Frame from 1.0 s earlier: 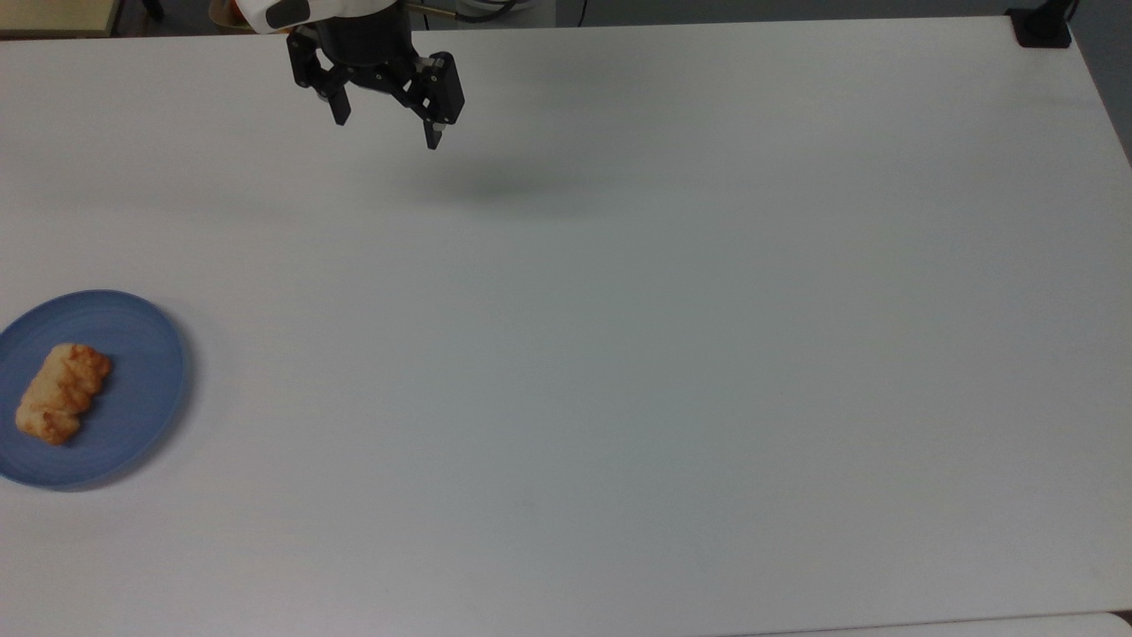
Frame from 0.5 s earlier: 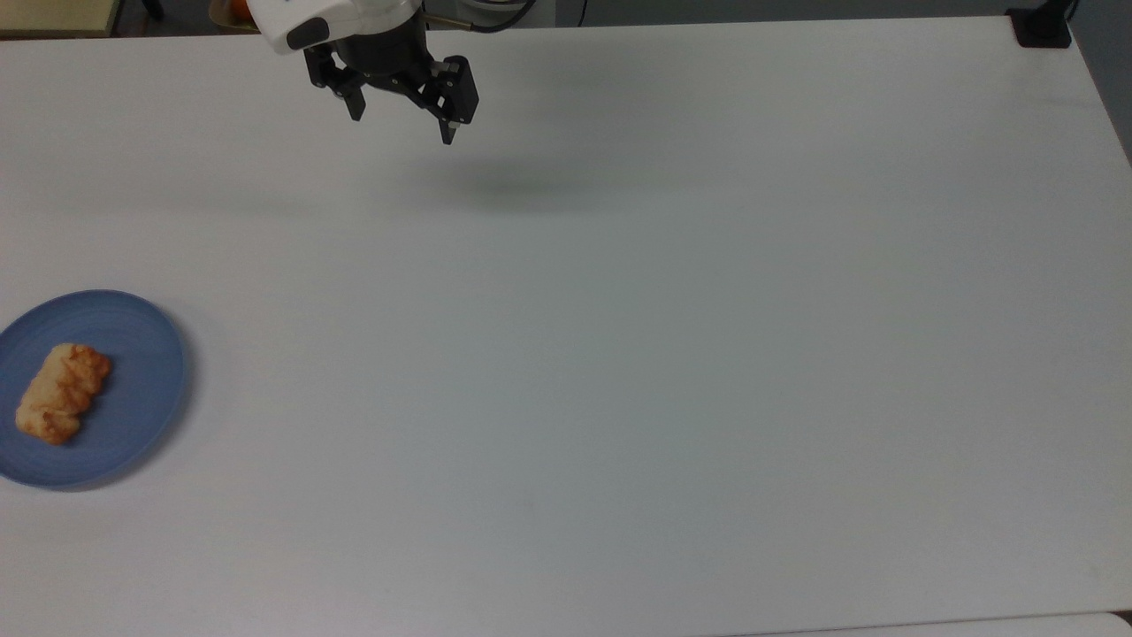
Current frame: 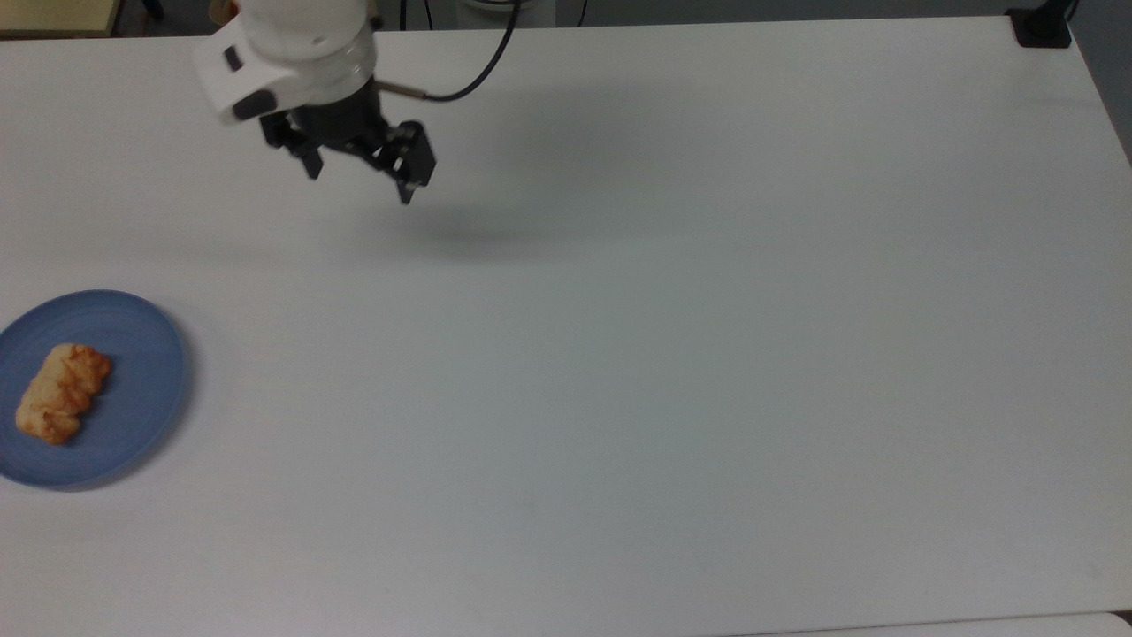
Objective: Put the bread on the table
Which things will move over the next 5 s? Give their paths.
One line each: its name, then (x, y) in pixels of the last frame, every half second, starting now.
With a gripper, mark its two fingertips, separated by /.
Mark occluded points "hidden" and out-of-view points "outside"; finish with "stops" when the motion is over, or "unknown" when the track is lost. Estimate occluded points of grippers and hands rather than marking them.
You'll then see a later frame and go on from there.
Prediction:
golden bread pastry: (64, 393) (64, 393) (64, 393) (64, 393) (64, 393) (55, 394) (42, 386) (24, 370) (214, 354) (498, 334) (735, 307)
gripper: (320, 173)/(404, 195) (209, 266)/(290, 294) (108, 318)/(184, 352) (52, 349)/(127, 386) (33, 361)/(105, 400) (21, 365)/(79, 397) (34, 384)/(50, 392) outside (182, 343)/(191, 347) (478, 327)/(486, 329) (730, 297)/(739, 298)

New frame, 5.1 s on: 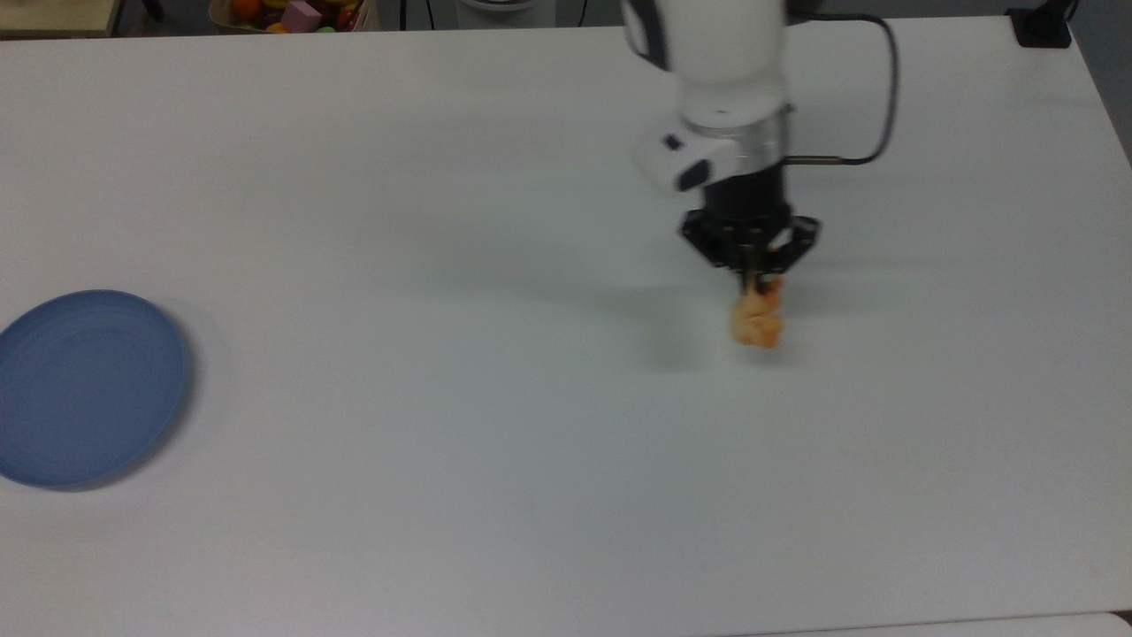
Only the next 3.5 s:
golden bread pastry: (759, 304) (900, 324) (941, 329) (932, 338) (915, 357) (906, 361) stops
gripper: (752, 294)/(761, 295) (898, 312)/(905, 312) (942, 318)/(949, 319) (910, 332)/(934, 334) (859, 347)/(912, 354) (840, 303)/(925, 312) (724, 235)/(809, 245) (497, 146)/(585, 163)

